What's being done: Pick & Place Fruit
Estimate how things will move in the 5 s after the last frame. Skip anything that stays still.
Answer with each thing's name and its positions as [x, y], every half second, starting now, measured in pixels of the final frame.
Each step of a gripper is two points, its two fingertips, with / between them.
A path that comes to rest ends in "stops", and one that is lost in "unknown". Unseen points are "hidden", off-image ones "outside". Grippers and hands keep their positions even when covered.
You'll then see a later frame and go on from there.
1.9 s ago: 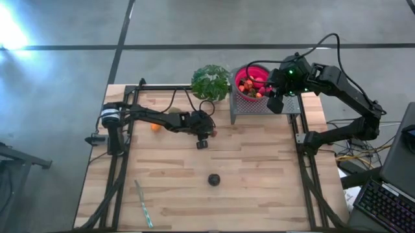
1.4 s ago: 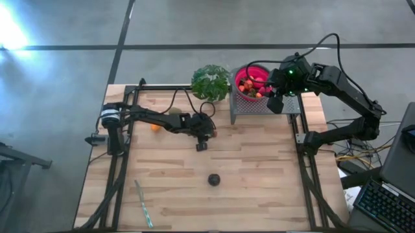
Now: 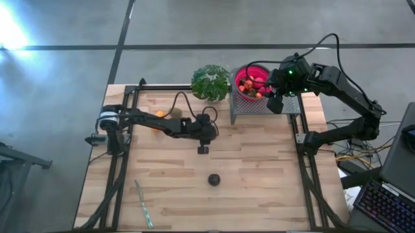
robot's left gripper: [214, 133]/[214, 138] [212, 132]/[212, 136] [213, 133]/[213, 137] [213, 134]/[213, 137] [213, 136]/[213, 136] [213, 134]/[213, 138] [215, 134]/[215, 140] [217, 132]/[217, 138] [218, 132]/[218, 137] [217, 132]/[217, 132] [224, 131]/[224, 131]
robot's right gripper: [262, 95]/[265, 87] [262, 94]/[264, 88] [262, 94]/[264, 89] [262, 95]/[264, 88] [262, 94]/[264, 89] [263, 93]/[264, 89] [262, 94]/[264, 88] [262, 95]/[264, 88] [262, 94]/[264, 89] [263, 93]/[264, 90] [262, 101]/[263, 97]

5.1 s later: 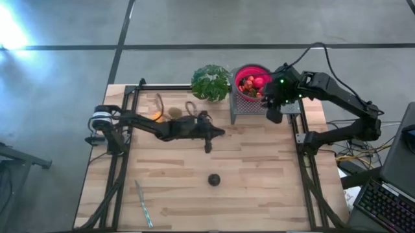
dark red strawberry: [223, 133] [221, 135] [225, 136] [229, 136] [230, 136] [232, 135] [237, 128] [247, 111] [254, 93] [257, 80] hidden
robot's left gripper: [225, 131]/[225, 131] [221, 133]/[221, 133] [226, 137]/[226, 137] [229, 134]/[229, 135] [232, 134]/[232, 134] [232, 134]/[232, 134] [233, 133]/[232, 139] [231, 125]/[232, 139] [230, 128]/[232, 141] [231, 131]/[231, 144] [231, 132]/[231, 144]
robot's right gripper: [261, 106]/[262, 102] [242, 131]/[241, 124] [233, 138]/[232, 127] [231, 144]/[229, 129] [229, 141]/[227, 130] [228, 139]/[227, 132] [228, 138]/[228, 131] [242, 128]/[243, 121] [254, 92]/[256, 86] [254, 83]/[257, 78] [254, 83]/[257, 79]

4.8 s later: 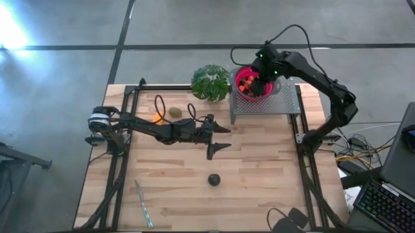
small orange-red fruit: hidden hidden hidden [204, 123] [204, 123] hidden hidden hidden hidden [228, 131] [231, 139]
robot's left gripper: [230, 132]/[231, 144] [231, 132]/[231, 145] [228, 130]/[230, 143] [208, 114]/[216, 123] [201, 112]/[210, 118] [200, 117]/[209, 122] [202, 119]/[211, 125] [204, 121]/[209, 124] [206, 121]/[210, 124] [223, 126]/[226, 130] [235, 135]/[236, 141]
robot's right gripper: [254, 84]/[258, 80] [254, 85]/[258, 79] [256, 82]/[261, 75] [262, 88]/[265, 81] [264, 92]/[266, 86] [263, 92]/[265, 87] [263, 93]/[265, 87] [263, 93]/[265, 87] [263, 93]/[265, 89] [260, 108]/[260, 106] [255, 128]/[254, 126]

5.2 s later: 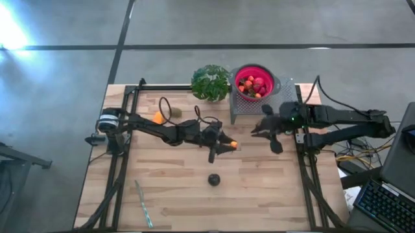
small orange-red fruit: [233, 144] [233, 146] [233, 147] [234, 141] [236, 141] [236, 142] [236, 143] [238, 140] [246, 124] [254, 106] [257, 79]
robot's right gripper: [251, 135]/[251, 133] [244, 147]/[242, 143] [236, 149]/[233, 137] [238, 154]/[233, 139] [235, 151]/[232, 140] [235, 149]/[232, 142] [234, 149]/[232, 142] [235, 150]/[233, 143] [247, 146]/[245, 139] [251, 106]/[253, 99] [253, 84]/[255, 79]

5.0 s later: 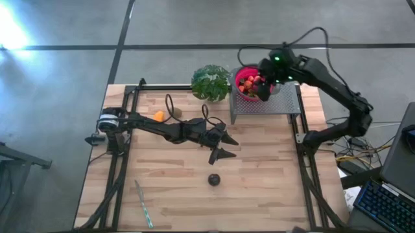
robot's left gripper: [238, 145]/[236, 156] [237, 146]/[236, 157] [237, 147]/[236, 158] [237, 147]/[236, 158] [236, 146]/[234, 157] [226, 147]/[224, 159] [220, 159]/[219, 173] [218, 161]/[217, 177] [216, 167]/[216, 182] [216, 172]/[215, 187] [217, 173]/[216, 187]
robot's right gripper: [253, 84]/[255, 79] [249, 83]/[252, 78] [250, 82]/[253, 78] [250, 82]/[255, 76] [255, 82]/[259, 75] [260, 102]/[262, 97] [263, 107]/[264, 102] stops

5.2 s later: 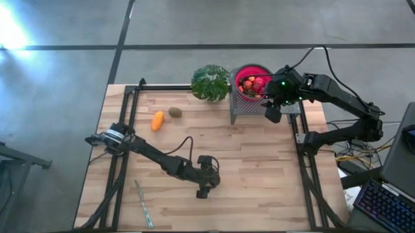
dark round fruit: [214, 180] [216, 179] [220, 176] [226, 163] [232, 152] [235, 150] [237, 150] [237, 150] [237, 150] [238, 149] [239, 148]
robot's left gripper: [217, 174]/[216, 186] [217, 173]/[217, 185] [222, 170]/[222, 182] [230, 159]/[229, 170] [236, 148]/[234, 156] [239, 145]/[237, 153] [241, 147]/[238, 154] [242, 146]/[239, 154] [242, 146]/[239, 155] [242, 146]/[237, 159] [241, 149]/[236, 161]
robot's right gripper: [261, 105]/[263, 99] [261, 104]/[262, 99] [256, 117]/[256, 112] [249, 141]/[250, 131] [245, 154]/[246, 138] [238, 161]/[237, 145] [233, 159]/[234, 143] [232, 156]/[233, 143] [232, 156]/[233, 143] [232, 156]/[233, 143] [239, 145]/[241, 130]

